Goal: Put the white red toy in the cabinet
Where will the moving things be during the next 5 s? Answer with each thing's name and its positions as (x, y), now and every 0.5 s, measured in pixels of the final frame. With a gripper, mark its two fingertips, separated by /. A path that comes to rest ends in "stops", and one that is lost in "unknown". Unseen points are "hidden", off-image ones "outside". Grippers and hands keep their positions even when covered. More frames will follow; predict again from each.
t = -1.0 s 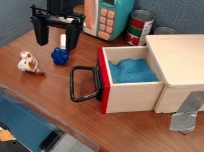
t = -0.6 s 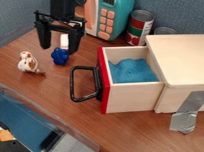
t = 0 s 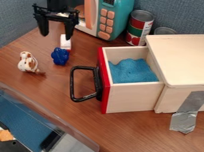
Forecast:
white and red toy: (66, 43) (66, 43) (66, 43) (61, 43) (58, 43) (63, 30) (85, 23) (115, 42) (128, 62) (127, 72) (127, 73)
black robot gripper: (45, 36)/(68, 40) (46, 35)/(68, 37) (48, 38)/(69, 37) (51, 47)/(69, 45) (52, 50)/(66, 48) (55, 37)/(73, 34) (76, 31)/(96, 29) (105, 49)/(126, 49) (117, 64)/(141, 65) (108, 65)/(135, 67) (89, 56)/(116, 61)

